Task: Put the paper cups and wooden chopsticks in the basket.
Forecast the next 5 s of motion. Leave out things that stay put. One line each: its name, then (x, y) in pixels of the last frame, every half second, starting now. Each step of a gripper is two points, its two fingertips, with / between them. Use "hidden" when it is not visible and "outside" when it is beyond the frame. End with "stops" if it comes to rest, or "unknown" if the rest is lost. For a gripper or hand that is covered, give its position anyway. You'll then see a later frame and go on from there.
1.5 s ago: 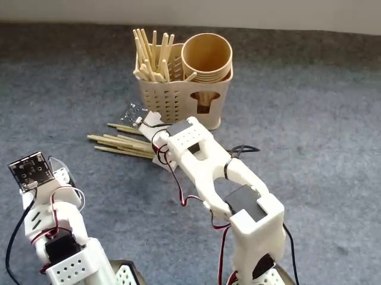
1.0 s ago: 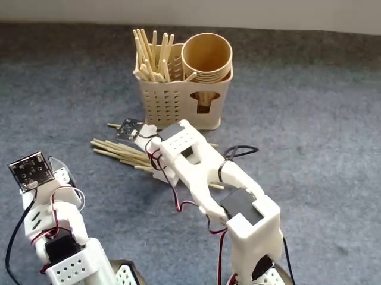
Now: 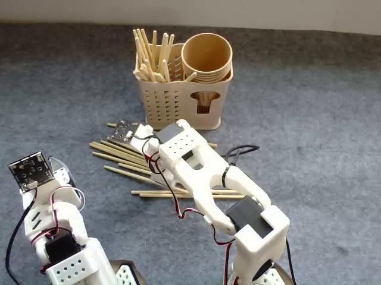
wooden chopstick: (151, 161) (157, 162) (162, 164) (167, 167) (168, 173) stops
wooden chopstick: (151, 159) (154, 158) (157, 157) (162, 156) (168, 159) stops
wooden chopstick: (142, 159) (146, 158) (150, 157) (153, 157) stops
wooden chopstick: (139, 162) (142, 161) (146, 160) stops
wooden chopstick: (161, 166) (164, 166) (167, 167) (169, 168) (171, 170) (171, 170) (171, 171) (171, 172) (174, 176) stops
wooden chopstick: (143, 167) (143, 170) (143, 173) stops
wooden chopstick: (170, 178) (170, 181) (171, 184) stops
right gripper: (168, 185)/(174, 175) (175, 184)/(180, 173) (181, 182)/(186, 172) (187, 181)/(191, 171) (184, 183)/(188, 172) (173, 180)/(178, 170) (170, 179)/(175, 170) (171, 174)/(175, 169) (172, 178)/(177, 169) (171, 176)/(174, 171) (170, 175)/(174, 170)

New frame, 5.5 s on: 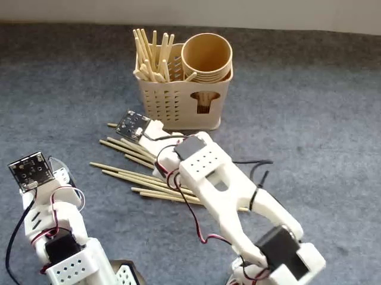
wooden chopstick: (171, 164) (173, 150) (171, 108) (168, 59) (167, 43) (170, 51) (177, 86) stops
left gripper: (55, 182)/(60, 180) (66, 177)/(70, 176) (76, 175)/(81, 175) (82, 175)/(87, 175) (82, 175)/(87, 175) (82, 175)/(87, 175) (82, 175)/(87, 175) (82, 175)/(87, 175) (83, 175)/(87, 175) (89, 174)/(93, 174) (99, 173)/(104, 174)
right gripper: (175, 169)/(179, 164) (169, 148)/(174, 144) (165, 103)/(172, 100) (163, 54)/(171, 51) (161, 32)/(168, 29) (162, 34)/(175, 27) (169, 59)/(181, 52) (186, 98)/(192, 94) (211, 120)/(215, 119) (239, 118)/(243, 117) (262, 115)/(265, 115)

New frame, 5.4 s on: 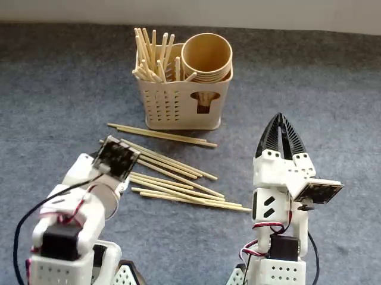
wooden chopstick: (191, 199) (191, 199) (191, 199) (192, 198) (193, 189) (175, 180) (160, 182) (161, 188) stops
wooden chopstick: (191, 200) (191, 200) (191, 200) (191, 199) (189, 196) (167, 189) (161, 191) stops
wooden chopstick: (174, 176) (174, 176) (174, 176) (175, 175) (175, 174) (177, 166) (176, 169) (176, 169) (176, 169) (176, 169) (172, 167)
wooden chopstick: (154, 186) (154, 186) (154, 186) (154, 184) (154, 183) (145, 178) (140, 179) stops
wooden chopstick: (171, 186) (171, 186) (171, 186) (171, 185) (171, 184) (161, 175) (155, 176) stops
left gripper: (107, 172)/(111, 174) (121, 178)/(125, 182) (135, 183)/(139, 194) (145, 185)/(148, 198) (148, 186)/(149, 198) (130, 184)/(133, 197) (114, 185)/(118, 198) (131, 193)/(136, 203) (145, 193)/(151, 202) (147, 193)/(153, 201) (149, 192)/(153, 197)

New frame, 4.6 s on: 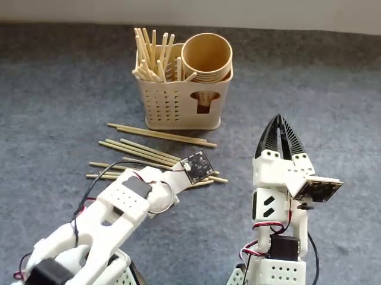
wooden chopstick: (161, 189) (160, 188) (161, 183) (153, 167) (149, 132) (144, 73) (145, 32) (141, 28) (143, 54) (149, 75) (149, 76)
left gripper: (148, 194)/(154, 201) (149, 191)/(153, 196) (147, 188)/(151, 192) (145, 170)/(149, 174) (144, 134)/(149, 137) (140, 69)/(148, 71) (142, 22)/(152, 23) (135, 4)/(144, 5) (132, 10)/(142, 10) (129, 29)/(141, 31) (125, 74)/(137, 77)

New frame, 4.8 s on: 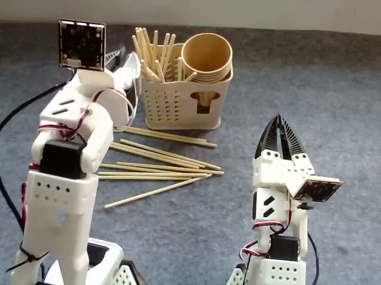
left gripper: (121, 50)/(134, 52) (132, 109)/(142, 115) (142, 163)/(149, 172) (142, 183)/(148, 193) (145, 186)/(150, 197) (148, 185)/(153, 197) (150, 180)/(155, 192) (151, 179)/(156, 190) (151, 181)/(156, 193) (151, 183)/(157, 195) (153, 184)/(157, 193)

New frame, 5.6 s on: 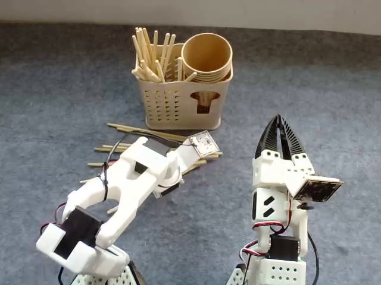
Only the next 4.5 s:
wooden chopstick: (156, 187) (155, 167) (154, 147) (152, 126) (146, 64) (142, 20) (142, 42) (145, 57) (148, 72) (149, 78)
left gripper: (155, 184)/(158, 189) (153, 164)/(156, 169) (150, 145)/(155, 149) (148, 125)/(153, 129) (141, 57)/(148, 59) (135, 3)/(144, 3) (135, 17)/(143, 16) (130, 50)/(140, 51) (126, 83)/(138, 86) (126, 134)/(137, 140)

